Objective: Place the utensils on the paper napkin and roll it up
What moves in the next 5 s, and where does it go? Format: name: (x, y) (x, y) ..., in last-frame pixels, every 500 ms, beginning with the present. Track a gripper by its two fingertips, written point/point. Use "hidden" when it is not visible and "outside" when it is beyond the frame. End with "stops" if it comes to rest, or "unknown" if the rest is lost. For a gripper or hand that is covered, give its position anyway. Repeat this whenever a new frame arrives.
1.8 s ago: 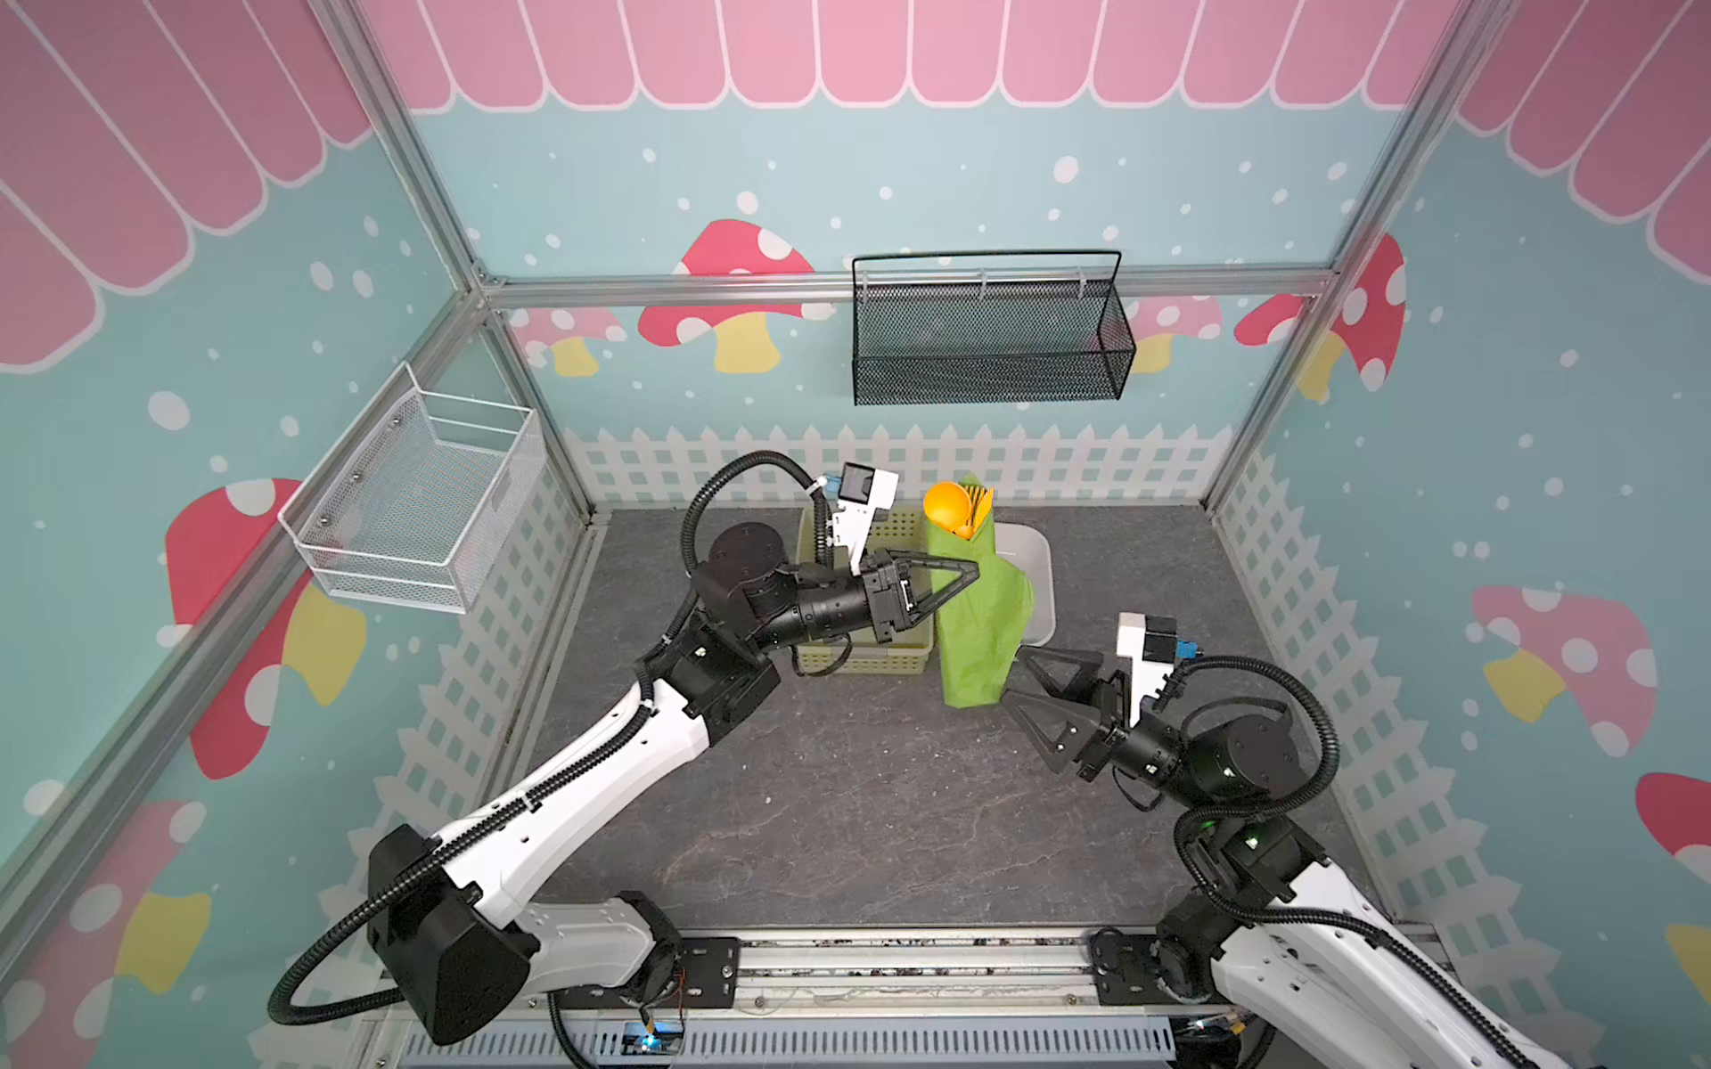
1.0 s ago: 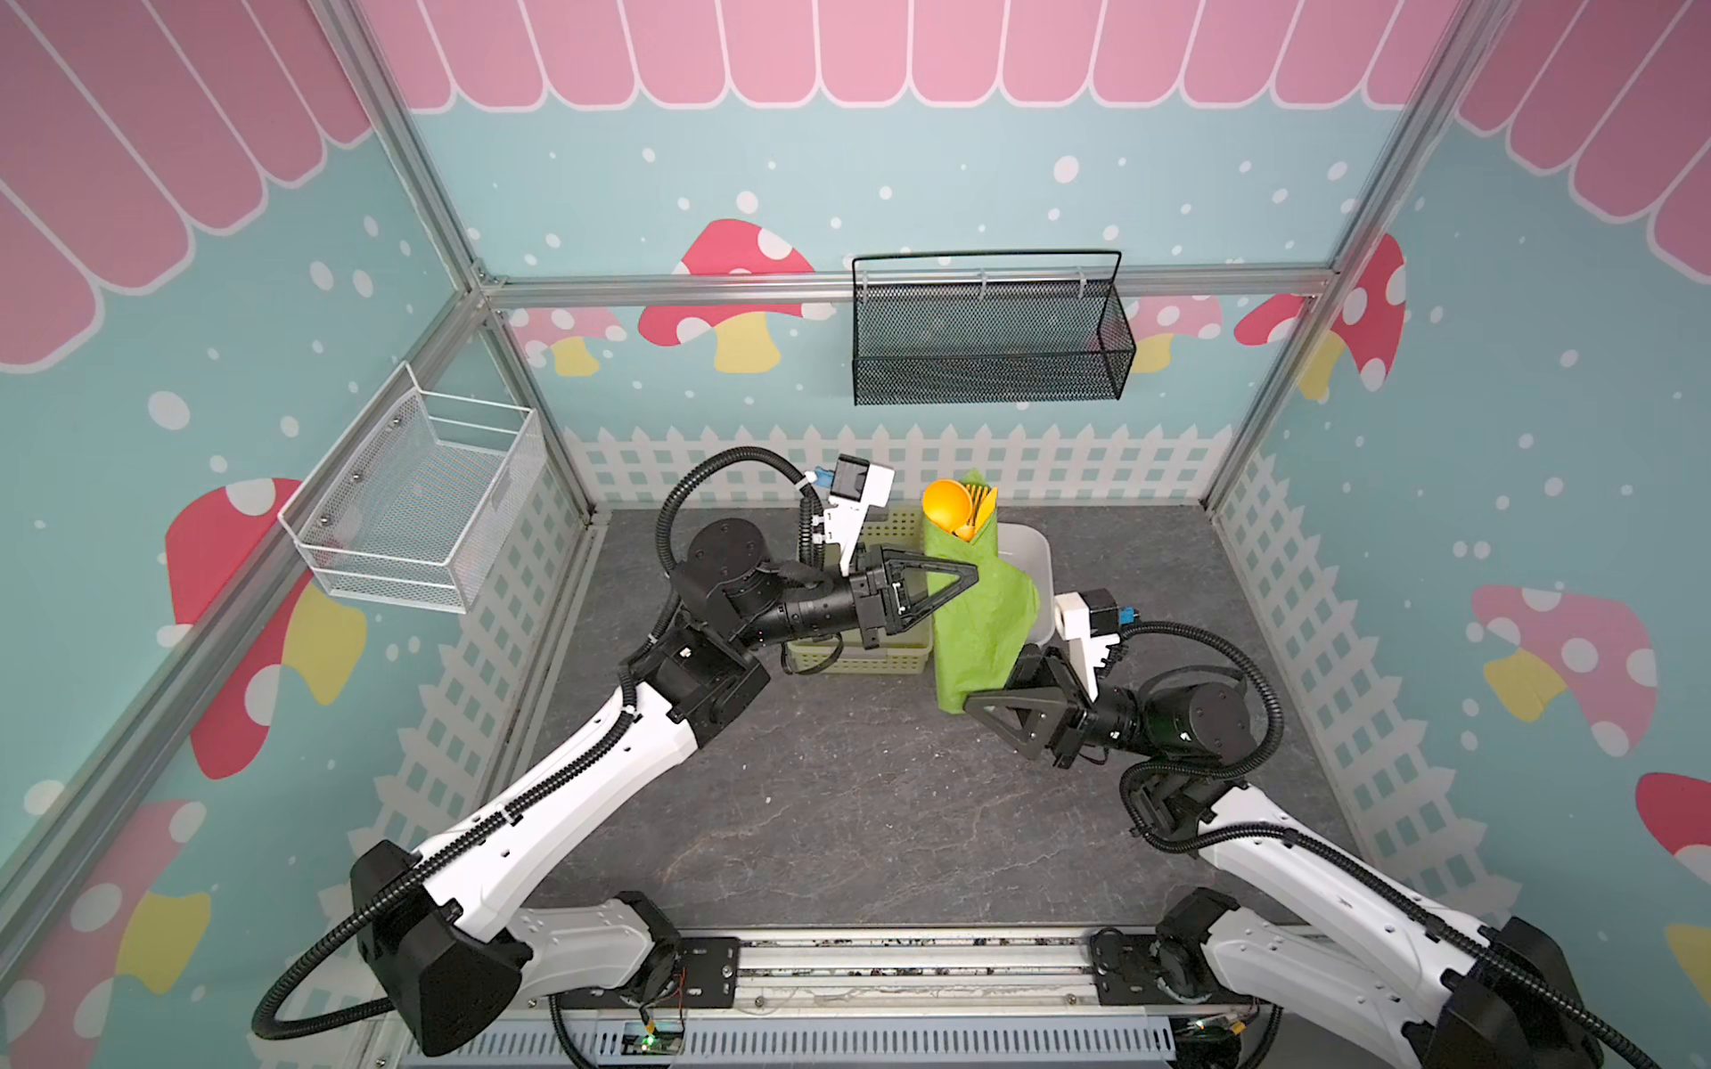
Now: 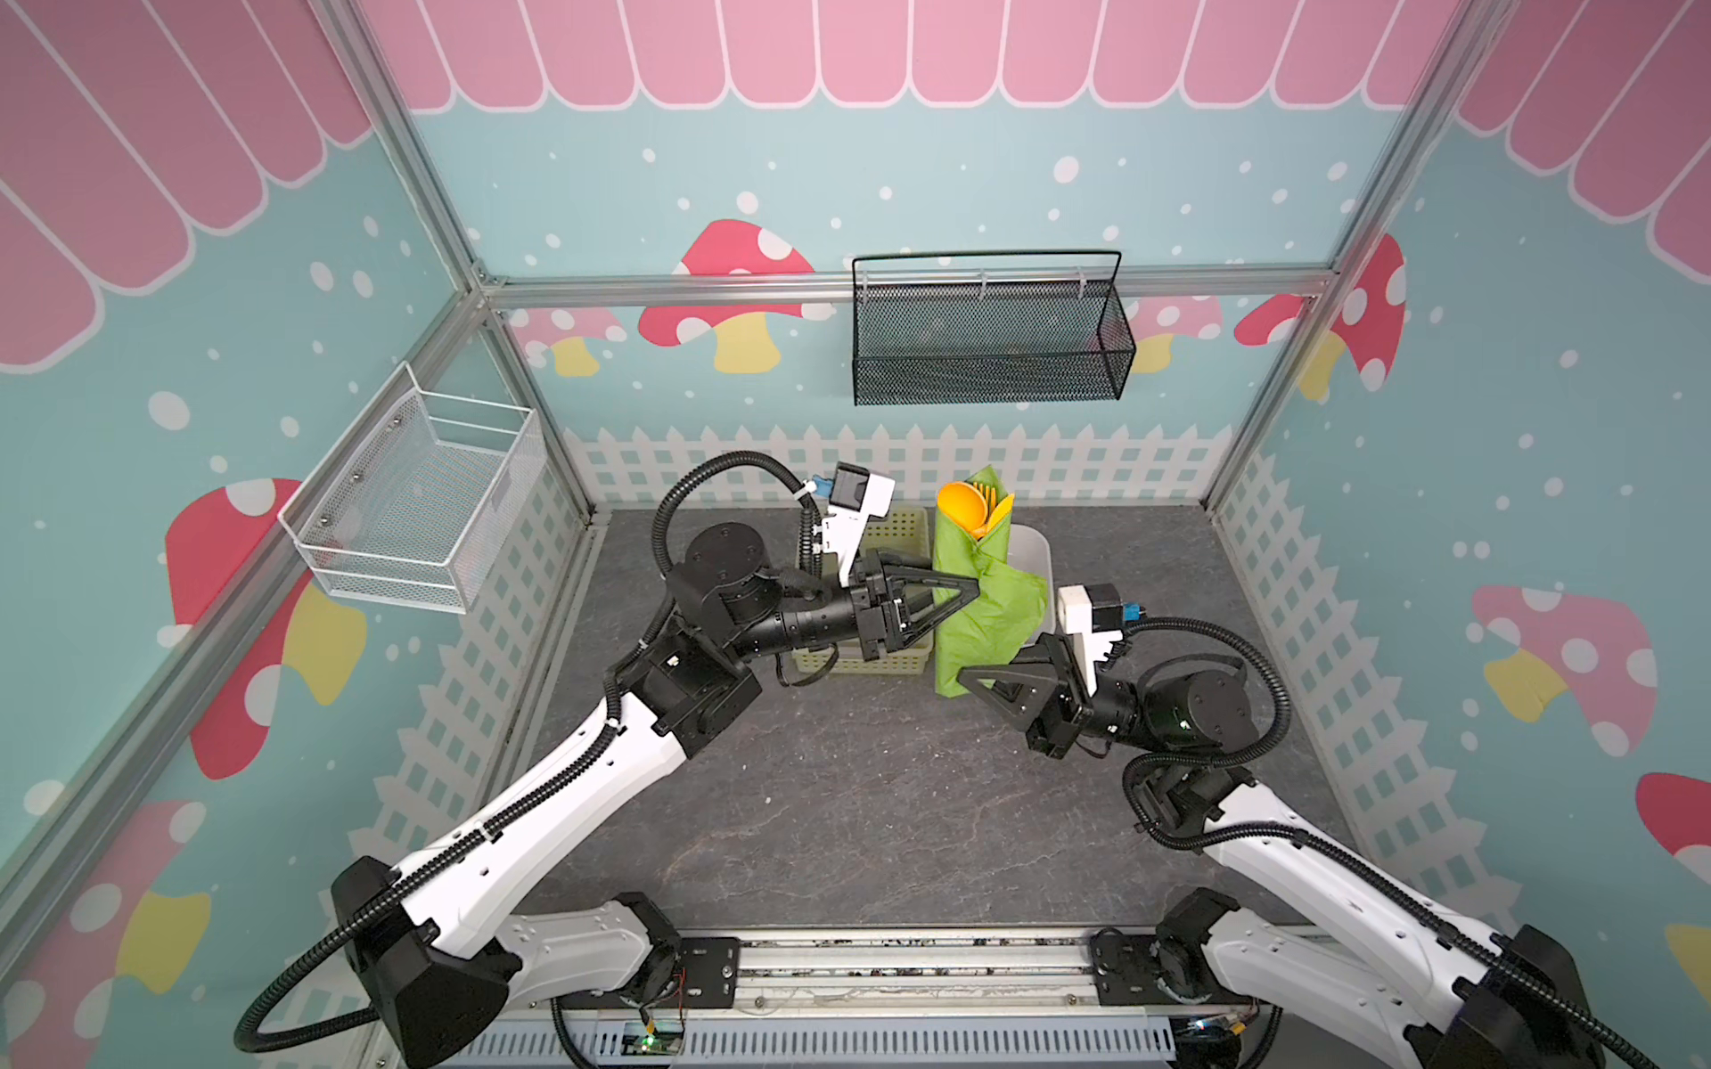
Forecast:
robot's left gripper: (969, 577)/(977, 590) (965, 587)/(976, 617) (960, 598)/(973, 627) (977, 603)/(988, 626) (988, 607)/(993, 618) (987, 609)/(989, 613) (981, 611)/(982, 615) (981, 617)/(982, 621) (970, 605)/(973, 608) (967, 598)/(970, 601) (981, 611)/(984, 614)
robot's right gripper: (961, 669)/(960, 664) (960, 658)/(960, 653) (962, 672)/(961, 667) (961, 676)/(960, 670) (961, 673)/(960, 668) (976, 677)/(974, 654) (1021, 601)/(1024, 586) (1015, 585)/(1016, 584) (1023, 585)/(1031, 566) (1006, 611)/(1013, 588) (987, 627)/(994, 606)

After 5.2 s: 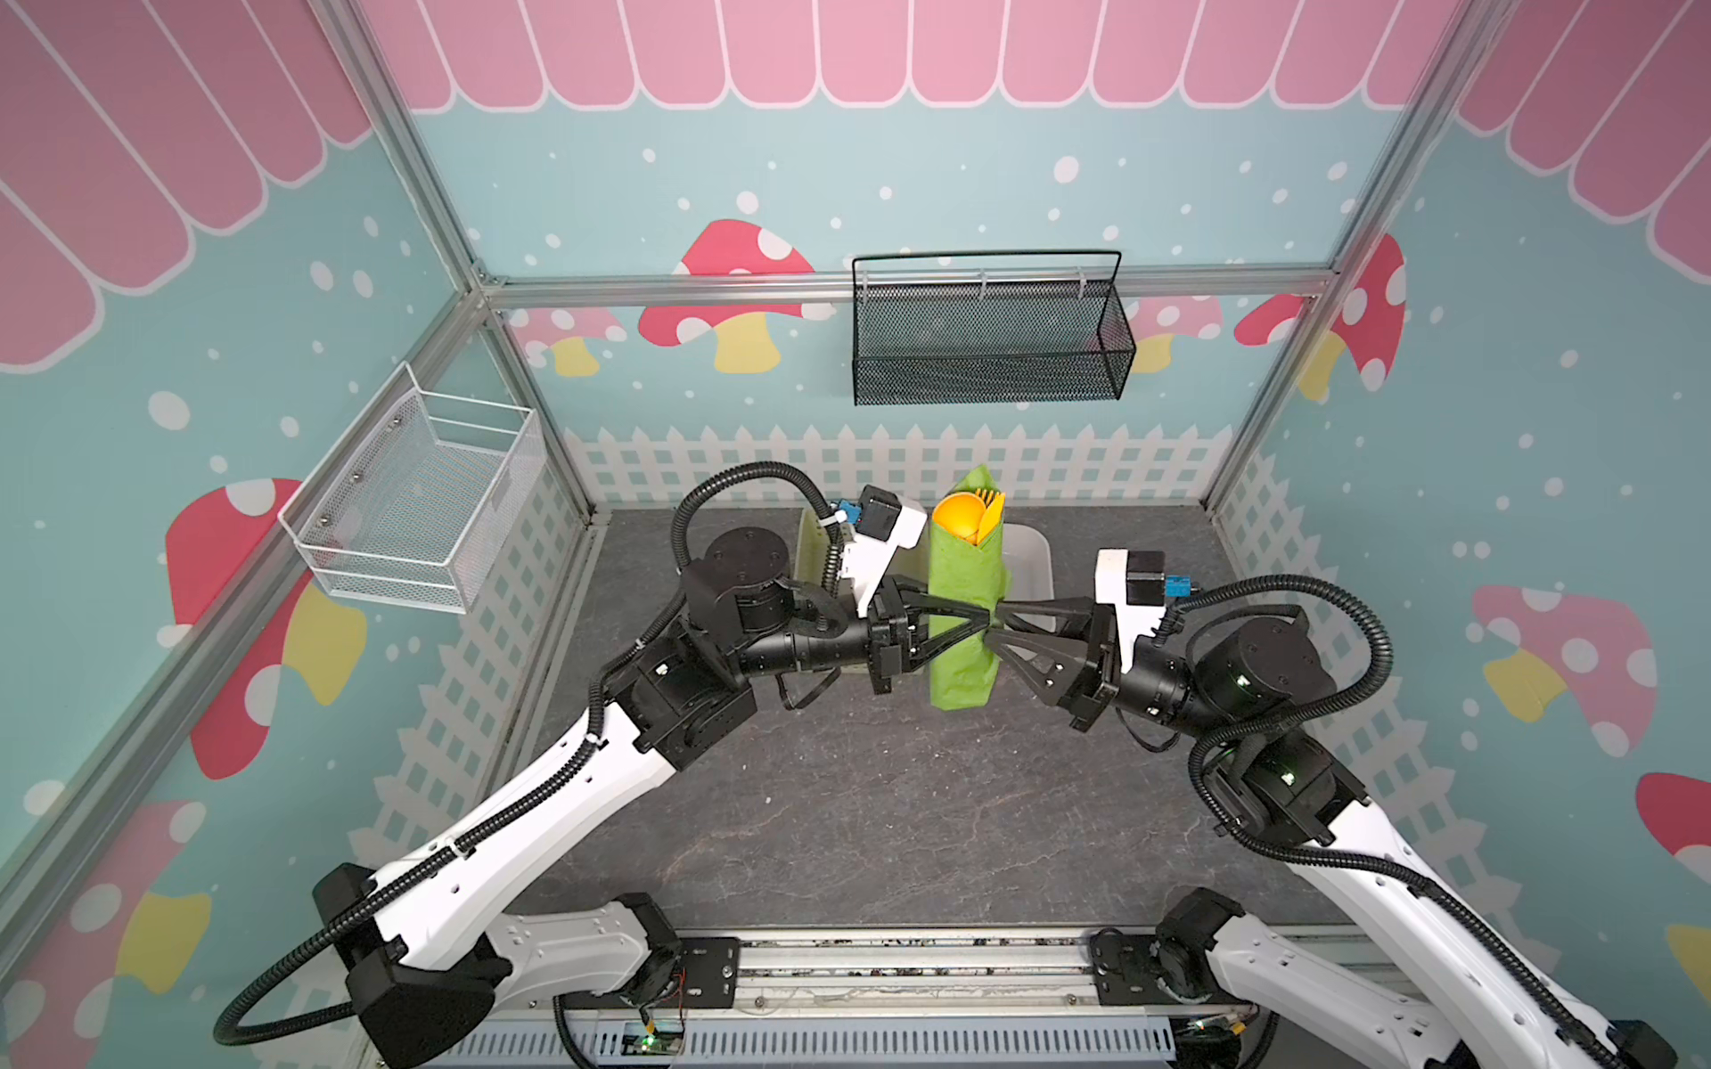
robot's left gripper: (984, 614)/(987, 618) (989, 617)/(991, 621) (995, 618)/(996, 622) (1004, 618)/(1005, 622) (988, 611)/(995, 629) (976, 613)/(988, 665) (1017, 615)/(1020, 662) (1017, 628)/(1017, 645) (1016, 629)/(1017, 634) (1002, 612)/(1003, 617) (998, 614)/(999, 618)
robot's right gripper: (986, 631)/(993, 607) (980, 648)/(985, 618) (971, 658)/(972, 632) (970, 655)/(969, 638) (974, 650)/(974, 641) (980, 653)/(980, 644) (969, 669)/(968, 660) (971, 669)/(970, 660) (975, 688)/(972, 662) (971, 681)/(971, 676) (974, 690)/(971, 655)

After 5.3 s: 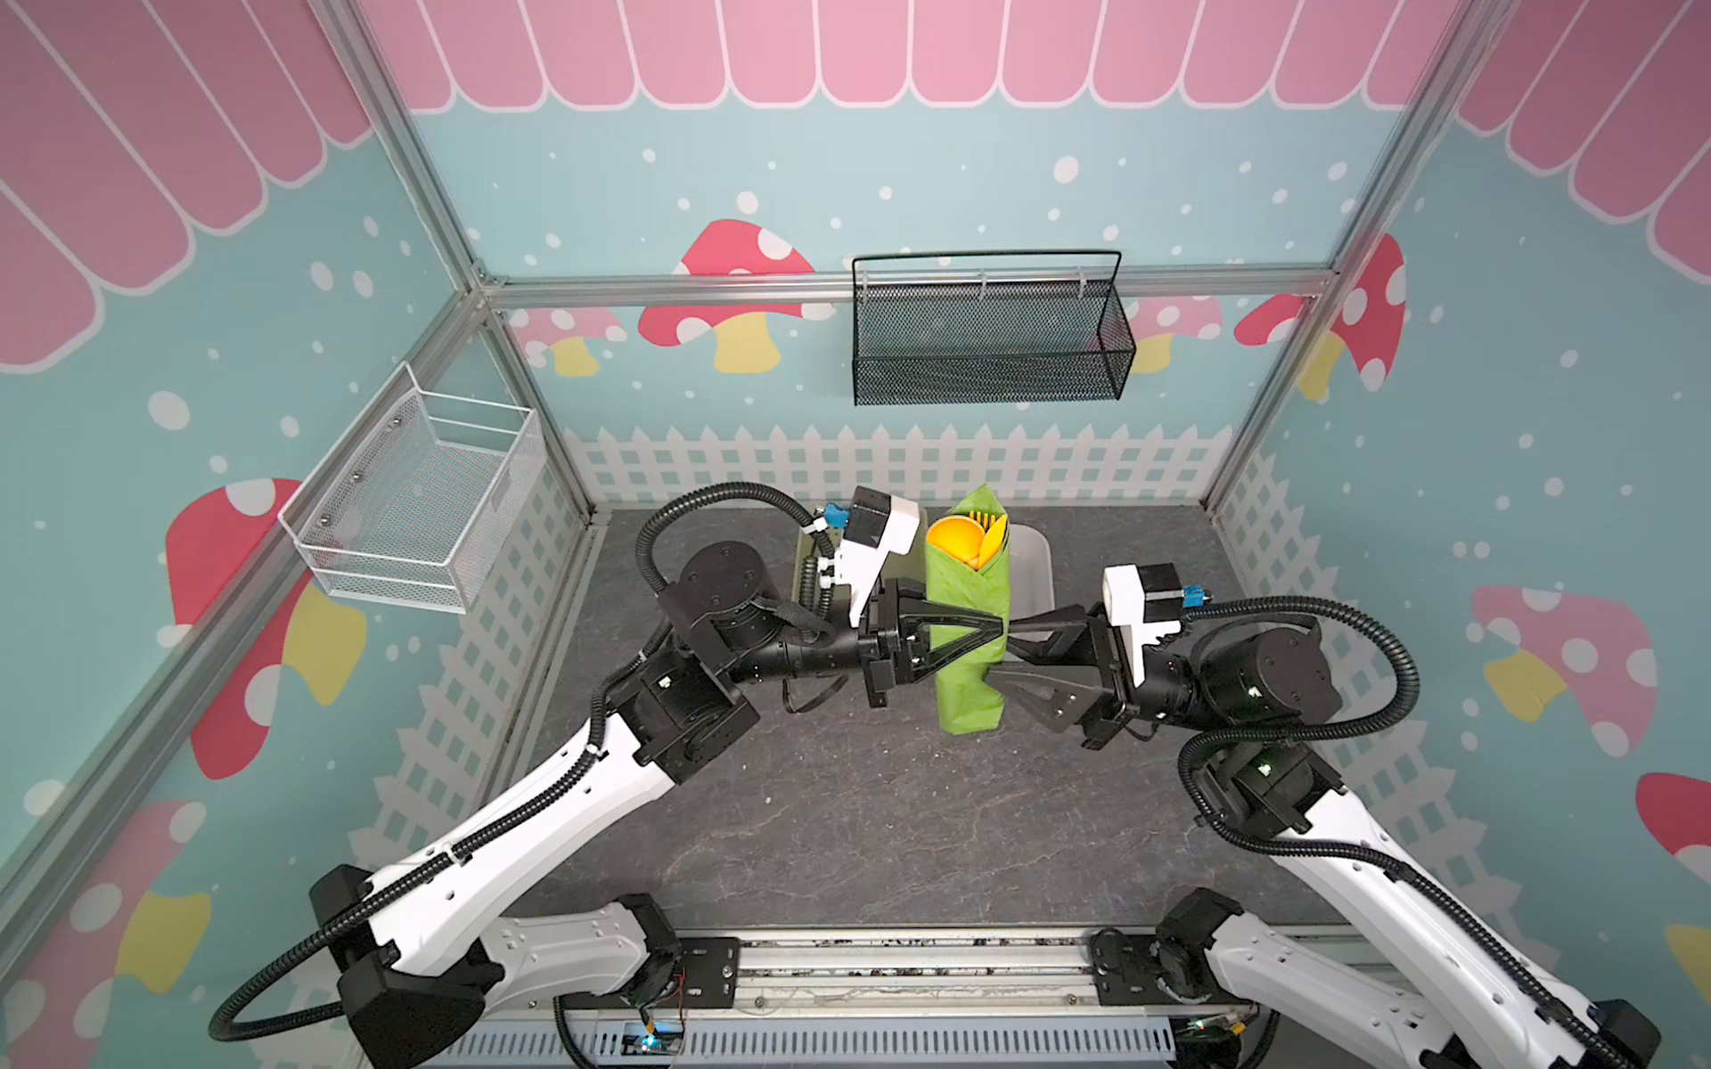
green paper napkin: (968, 612) (968, 612) (970, 612) (968, 614) (955, 610) (916, 592) (891, 596) (877, 572) (888, 567) (898, 593) (898, 595)
yellow plastic spoon: (962, 607) (962, 607) (962, 607) (962, 609) (950, 601) (912, 578) (888, 584) (874, 556) (885, 556) (896, 585) (896, 587)
yellow plastic fork: (973, 604) (973, 604) (973, 604) (973, 606) (960, 598) (919, 575) (893, 581) (880, 556) (890, 556) (898, 585) (898, 587)
yellow plastic knife: (979, 609) (981, 609) (981, 609) (981, 612) (968, 603) (925, 581) (897, 586) (882, 559) (893, 559) (901, 588) (901, 590)
robot's left gripper: (999, 621)/(1000, 626) (999, 621)/(1001, 633) (986, 636)/(990, 656) (978, 642)/(979, 649) (970, 634)/(971, 638) (914, 590)/(917, 591) (891, 609)/(894, 610) (879, 573)/(882, 573) (890, 567)/(893, 566) (900, 600)/(903, 598) (898, 605)/(906, 600)

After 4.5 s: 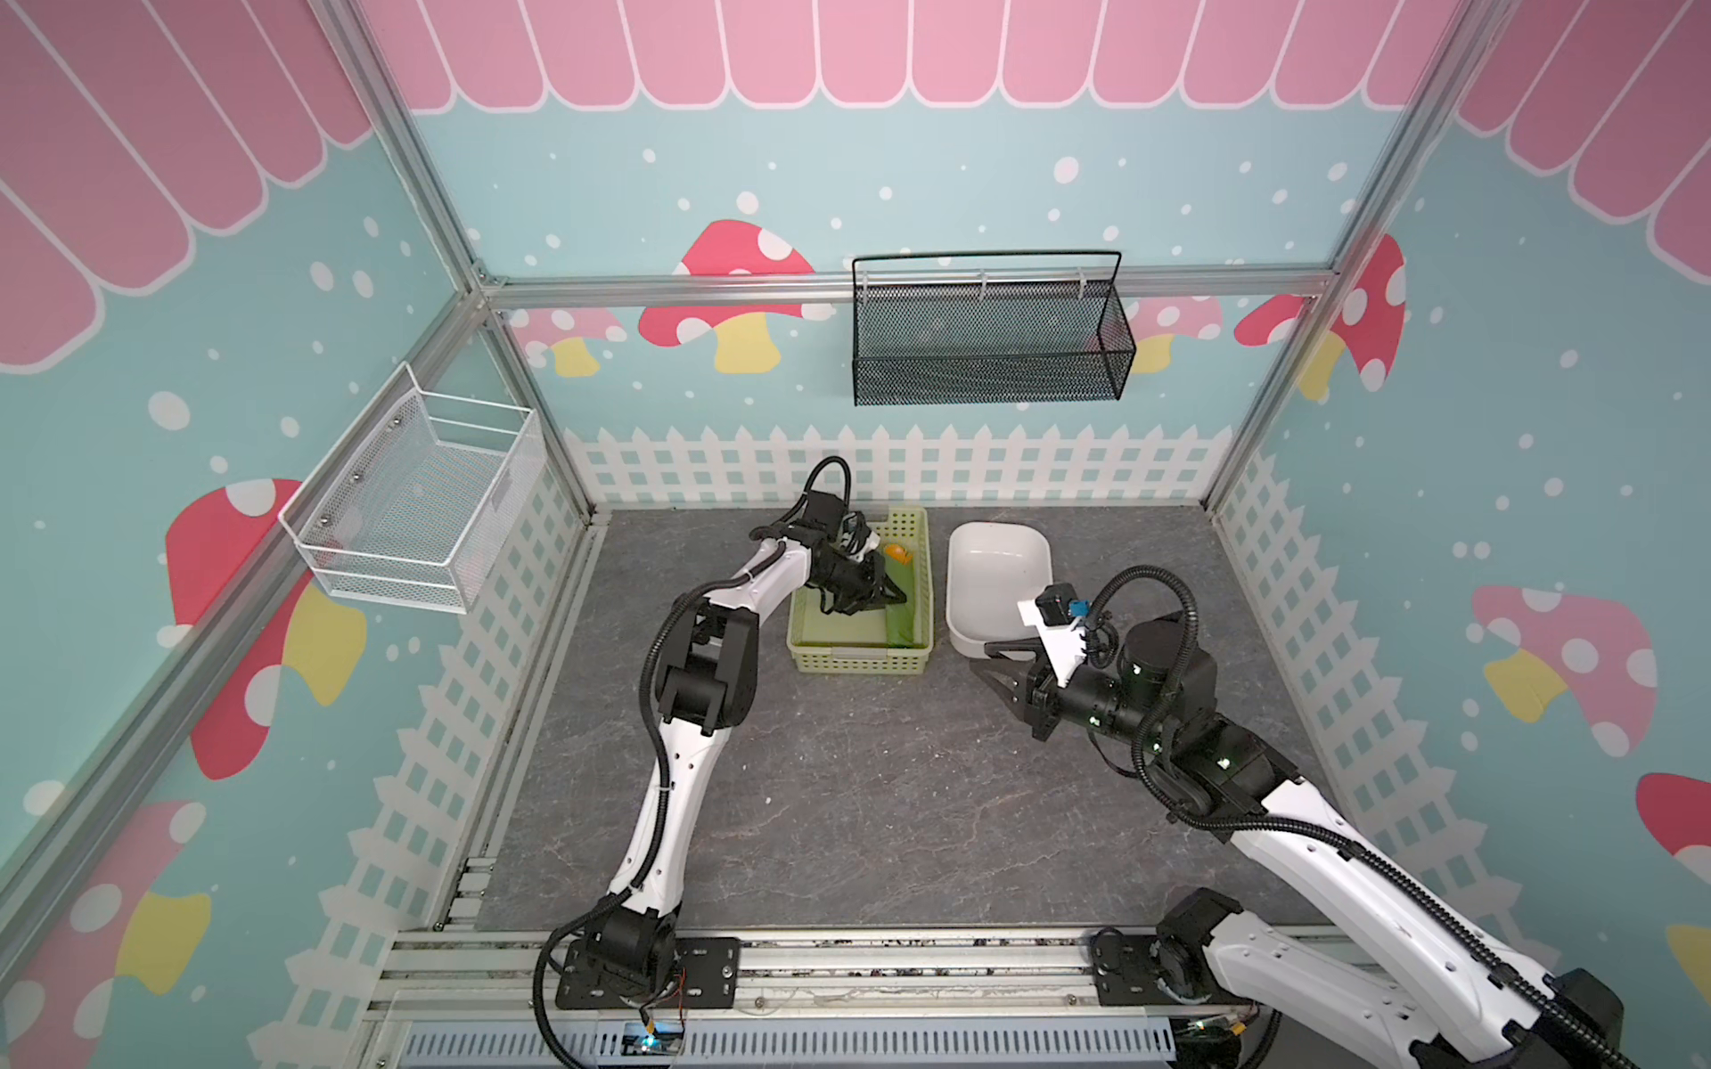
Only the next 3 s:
robot's left gripper: (900, 600)/(903, 598) (898, 605)/(906, 600) (880, 601)/(900, 590) (844, 594)/(892, 574) (779, 595)/(838, 585) (651, 641)/(718, 629) (653, 653)/(716, 644)
robot's right gripper: (971, 662)/(984, 648) (973, 665)/(986, 651) (978, 659)/(991, 645) (982, 642)/(1031, 610) (1057, 623)/(1125, 618) (1110, 659)/(1179, 664) (1112, 653)/(1182, 654)

